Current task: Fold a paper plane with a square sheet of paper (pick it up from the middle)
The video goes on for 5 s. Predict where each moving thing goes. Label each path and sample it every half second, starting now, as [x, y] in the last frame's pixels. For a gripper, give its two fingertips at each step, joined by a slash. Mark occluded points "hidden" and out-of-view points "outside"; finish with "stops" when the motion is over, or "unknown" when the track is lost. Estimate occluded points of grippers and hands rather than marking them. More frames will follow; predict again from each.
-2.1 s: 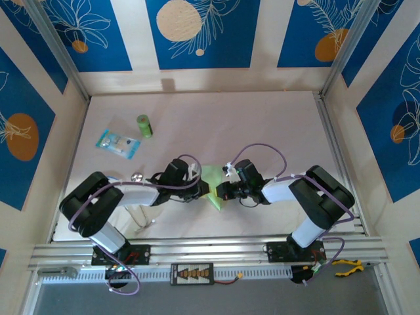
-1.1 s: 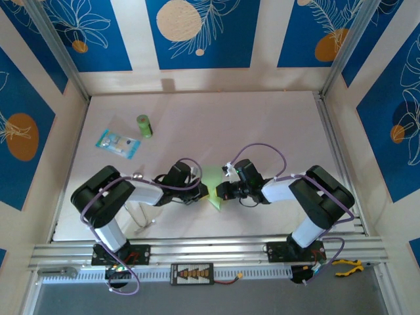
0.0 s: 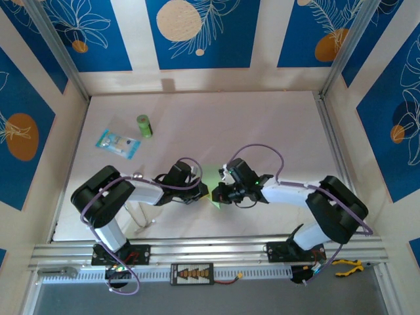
robot's left gripper: [208, 193]/[208, 193] [208, 193]/[208, 193] [208, 193]/[208, 193] [208, 193]/[208, 193] [208, 193]/[208, 193] [208, 192]/[208, 192] [207, 192]/[208, 192] [208, 191]/[208, 191] [203, 190]/[203, 190] [194, 184]/[194, 184] [195, 179]/[195, 179]
robot's right gripper: [212, 198]/[213, 198] [210, 199]/[211, 199] [214, 203]/[214, 203] [212, 203]/[212, 203] [215, 207]/[216, 207] [224, 212]/[225, 212] [213, 197]/[214, 197] stops

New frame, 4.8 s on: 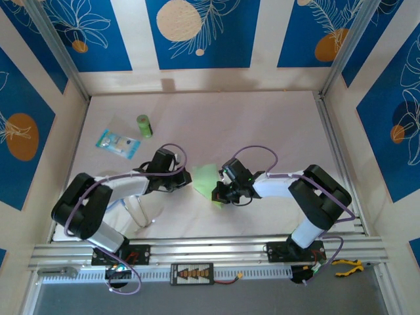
robot's left gripper: [190, 180]/[190, 180] [203, 187]/[203, 187] [201, 188]/[201, 188] [201, 188]/[201, 188] [201, 188]/[201, 188] [201, 188]/[201, 188] [201, 188]/[201, 188] [207, 187]/[207, 187] [205, 192]/[205, 192] [195, 186]/[196, 185] [189, 179]/[192, 178]
robot's right gripper: [214, 199]/[214, 199] [214, 199]/[214, 199] [212, 196]/[212, 196] [207, 195]/[207, 195] [217, 205]/[218, 205] [227, 207]/[228, 207] [215, 197]/[216, 197] [216, 200]/[217, 200] [216, 200]/[217, 200] [217, 200]/[217, 200] [221, 190]/[226, 191]

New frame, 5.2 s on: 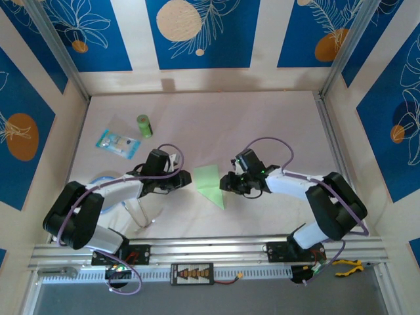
robot's left gripper: [187, 181]/[191, 180] [188, 182]/[192, 180] [188, 183]/[192, 181] [189, 183]/[193, 181] [189, 183]/[194, 181] [191, 182]/[197, 178] [195, 180]/[199, 176] [197, 179]/[201, 175] [198, 175]/[198, 175] stops
robot's right gripper: [222, 187]/[227, 188] [219, 185]/[223, 186] [218, 185]/[221, 186] [216, 185]/[219, 186] [216, 186]/[216, 186] [216, 185]/[216, 185] [217, 182]/[217, 183] [217, 181]/[217, 181] [220, 185]/[224, 186] [226, 181]/[233, 181] [213, 198]/[220, 192]

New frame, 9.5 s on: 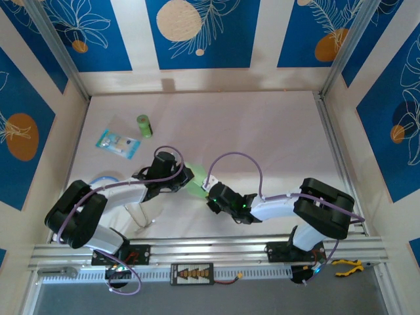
robot's left gripper: [193, 175]/[193, 175] [192, 176]/[193, 175] [183, 173]/[188, 169] [180, 173]/[186, 169] [181, 174]/[186, 170] [183, 174]/[188, 170] [186, 174]/[189, 172] [191, 180]/[192, 180] stops

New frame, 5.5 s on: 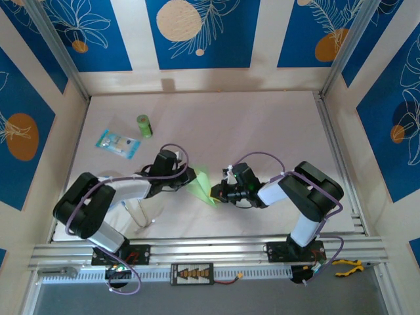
robot's left gripper: [195, 176]/[196, 176] [202, 177]/[202, 177] stops
robot's right gripper: [209, 194]/[209, 195] [209, 194]/[209, 194] [209, 194]/[209, 195] [209, 194]/[209, 195] [210, 195]/[211, 196] [211, 199]/[212, 199] [214, 201]/[215, 202] [215, 202]/[216, 203] [216, 204]/[217, 204] [219, 207]/[220, 207] [211, 194]/[212, 194]

